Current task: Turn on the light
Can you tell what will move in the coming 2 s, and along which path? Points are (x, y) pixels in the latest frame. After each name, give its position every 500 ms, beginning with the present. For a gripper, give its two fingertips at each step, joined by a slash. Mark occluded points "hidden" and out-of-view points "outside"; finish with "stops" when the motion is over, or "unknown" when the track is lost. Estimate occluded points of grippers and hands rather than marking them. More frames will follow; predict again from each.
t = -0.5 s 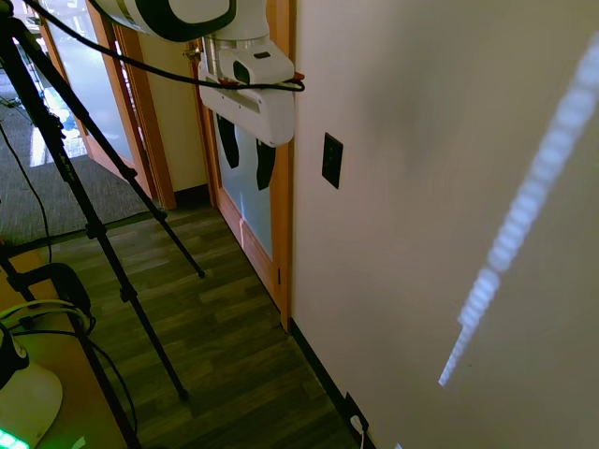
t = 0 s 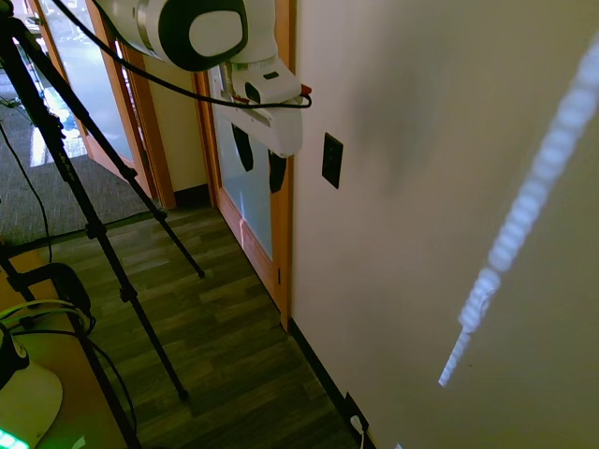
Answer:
white robot gripper with black fingers: (248, 170)/(274, 192) (278, 166)/(301, 187) (308, 162)/(328, 182) (319, 162)/(332, 179) (324, 164)/(330, 177)

